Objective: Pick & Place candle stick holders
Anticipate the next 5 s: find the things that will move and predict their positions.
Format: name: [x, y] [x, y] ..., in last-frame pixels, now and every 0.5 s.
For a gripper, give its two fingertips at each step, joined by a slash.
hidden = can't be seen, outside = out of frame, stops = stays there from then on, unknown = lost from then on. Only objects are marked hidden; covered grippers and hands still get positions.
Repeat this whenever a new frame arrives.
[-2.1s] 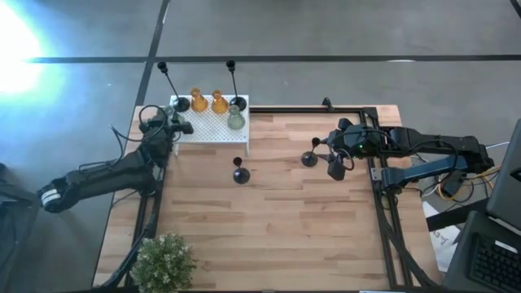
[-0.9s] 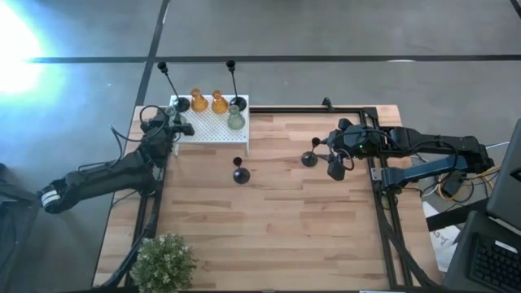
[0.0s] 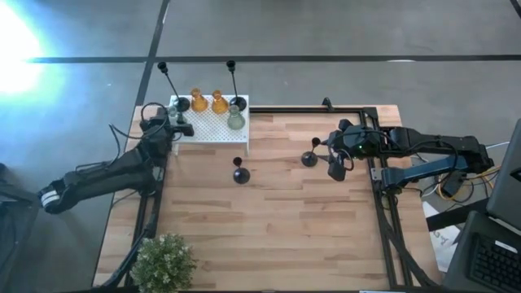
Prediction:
short black candlestick holder: [311, 154] [311, 154] [311, 154] [311, 154] [311, 154] [311, 154] [311, 154] [310, 153] [305, 148] [291, 160] [278, 168]
robot's left gripper: [167, 111]/[181, 112] [152, 102]/[166, 104] [192, 139]/[189, 153] [210, 166]/[203, 181] [217, 166]/[215, 181] [218, 157]/[220, 172] [219, 155]/[221, 171] [219, 156]/[221, 172] [223, 157]/[225, 173] [236, 149]/[239, 165] [264, 150]/[266, 167]
robot's right gripper: [317, 156]/[320, 145] [318, 157]/[321, 146] [317, 156]/[320, 146] [316, 155]/[320, 145] [312, 162]/[317, 155] [313, 155]/[319, 150] [309, 149]/[315, 144] [307, 143]/[307, 142] [296, 140]/[296, 140] [280, 155]/[280, 155] [265, 169]/[265, 169]

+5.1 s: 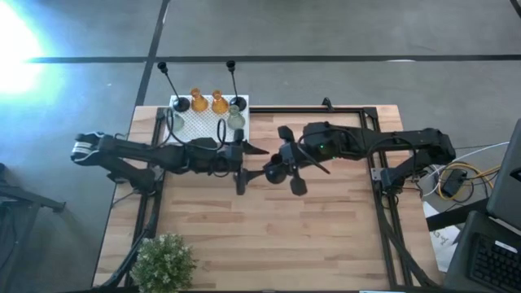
short black candlestick holder: [276, 170] [274, 170] [274, 170] [274, 171] [257, 156] [241, 140] [213, 120] [209, 113] [212, 111] [216, 112] [219, 112]
robot's left gripper: [267, 152]/[269, 169] [278, 159]/[278, 174] [279, 165]/[278, 167] [278, 166]/[278, 167] [275, 165]/[275, 166] [256, 143]/[256, 144] [211, 114]/[212, 115] [210, 107]/[211, 107] [214, 107]/[215, 107] [217, 107]/[218, 107] [219, 107]/[220, 108]
robot's right gripper: [265, 168]/[265, 168] [263, 168]/[263, 168] [263, 168]/[263, 168] [263, 168]/[263, 167] [280, 166]/[279, 154] [316, 150]/[321, 136] [333, 150]/[338, 139] stops

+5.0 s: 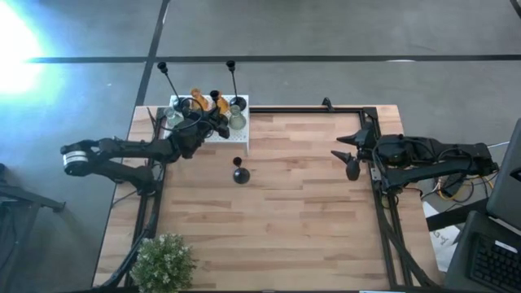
short black candlestick holder: [240, 172] [240, 172] [240, 172] [240, 172] [240, 172] [240, 172] [240, 172] [240, 172] [240, 171] [238, 164] [224, 148]
robot's left gripper: [219, 107]/[220, 108] [218, 108]/[220, 109] [209, 104]/[217, 107] [207, 109]/[214, 114] [216, 158]/[214, 167] [222, 179]/[221, 188] [225, 163]/[229, 174] [233, 161]/[237, 172] [239, 162]/[243, 170] [243, 162]/[243, 162] [218, 137]/[218, 138]

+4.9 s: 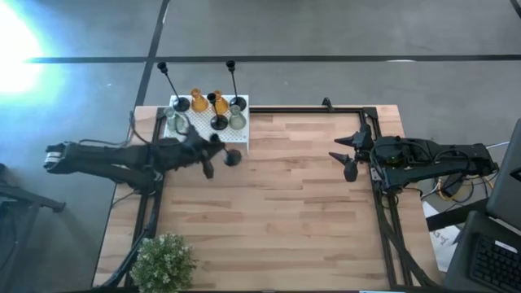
short black candlestick holder: [227, 151] [214, 136] [201, 121] [195, 114] stops
robot's left gripper: [226, 145]/[226, 146] [200, 122]/[201, 123] [193, 111]/[194, 111] [194, 106]/[195, 107] [194, 105]/[195, 106] [193, 106]/[196, 108] [186, 107]/[195, 111] [197, 123]/[200, 130] [209, 164]/[209, 164] [215, 169]/[216, 170] [212, 176]/[212, 177]

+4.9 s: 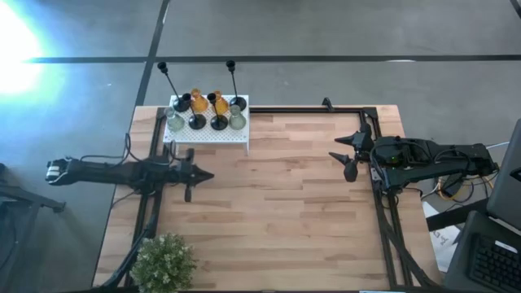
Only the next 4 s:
robot's right gripper: [329, 153]/[334, 141] [329, 153]/[334, 141] [329, 153]/[334, 141] [329, 153]/[334, 141] [321, 174]/[320, 159] [328, 185]/[325, 171] stops

